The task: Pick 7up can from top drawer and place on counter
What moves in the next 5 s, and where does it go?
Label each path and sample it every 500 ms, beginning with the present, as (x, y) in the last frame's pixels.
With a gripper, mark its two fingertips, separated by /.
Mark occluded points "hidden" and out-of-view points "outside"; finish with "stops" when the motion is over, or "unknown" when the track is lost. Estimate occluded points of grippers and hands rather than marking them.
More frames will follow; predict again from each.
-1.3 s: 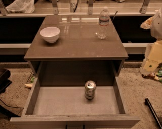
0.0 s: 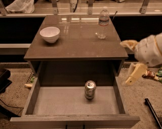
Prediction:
7up can: (90, 90) (90, 90) (90, 90) (90, 90) (90, 90) (90, 90) (90, 91) (90, 91) (90, 92) (89, 89) (89, 81)
white gripper with yellow fingers: (123, 85)/(120, 44) (114, 90)/(114, 51) (109, 94)/(110, 56) (104, 97)/(105, 63) (99, 99)/(101, 68) (95, 100)/(96, 72) (91, 98)/(92, 77) (87, 96)/(88, 82) (85, 95)/(86, 83) (84, 93)/(85, 80) (84, 84)/(86, 72)

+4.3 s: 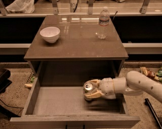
7up can: (89, 91) (89, 84) (87, 72) (83, 58) (79, 50) (75, 45) (70, 41) (72, 40) (74, 40) stops
white gripper with yellow fingers: (84, 95)/(85, 83) (84, 87)/(86, 74) (82, 74)/(85, 62) (77, 59)/(82, 47) (73, 51)/(78, 40) (68, 45)/(74, 35) (63, 40)/(69, 31) (65, 39)/(71, 31) (67, 38)/(74, 30) stops

